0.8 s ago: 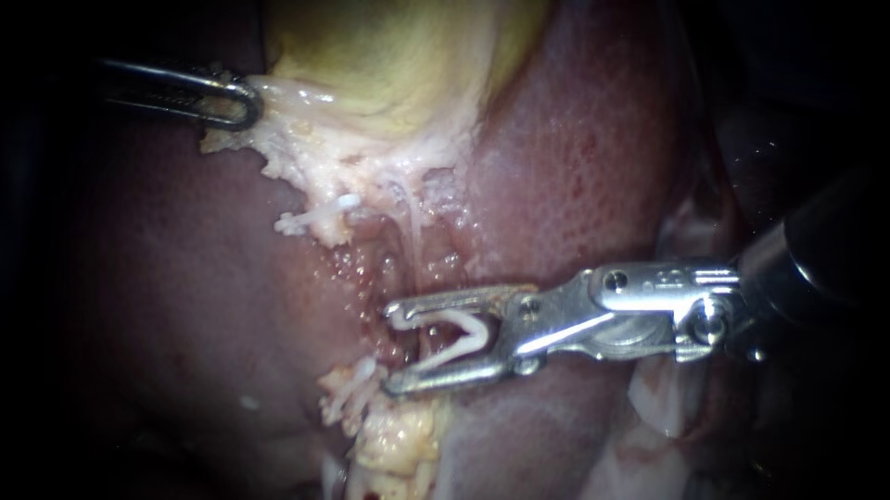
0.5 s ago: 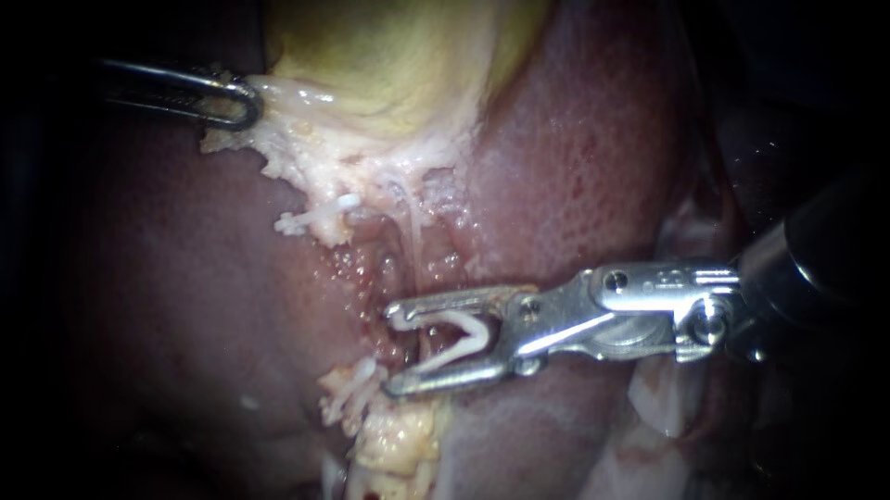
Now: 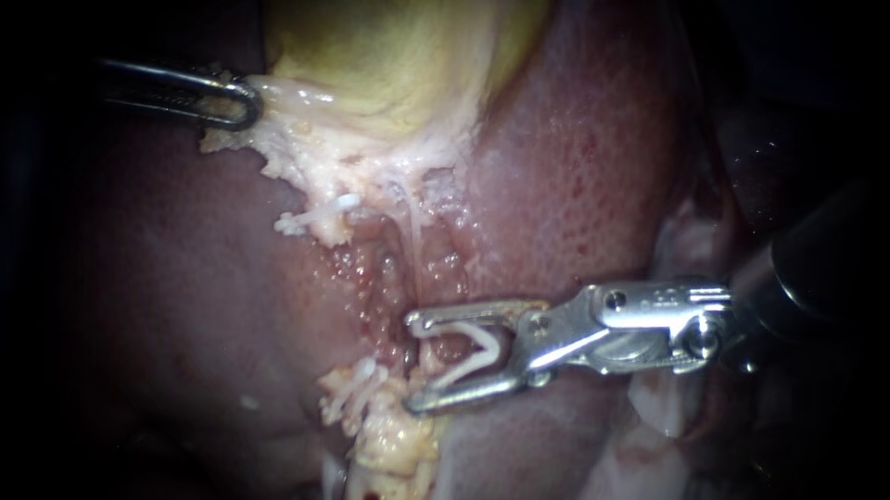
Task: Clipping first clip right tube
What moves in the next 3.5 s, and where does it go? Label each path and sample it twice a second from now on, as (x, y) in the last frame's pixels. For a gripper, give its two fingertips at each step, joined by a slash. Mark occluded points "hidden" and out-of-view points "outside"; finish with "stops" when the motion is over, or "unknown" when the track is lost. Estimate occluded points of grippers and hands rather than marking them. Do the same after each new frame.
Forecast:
white surgical clip: (466, 353) (490, 335) (488, 328) (462, 333) (432, 343) (430, 356) (426, 364) (422, 373)
right gripper: (409, 318)/(409, 404) (440, 305)/(439, 383) (441, 300)/(442, 375) (416, 306)/(417, 379) (387, 315)/(385, 387) (378, 328)/(377, 404) (371, 345)/(372, 408) (363, 363)/(367, 412)

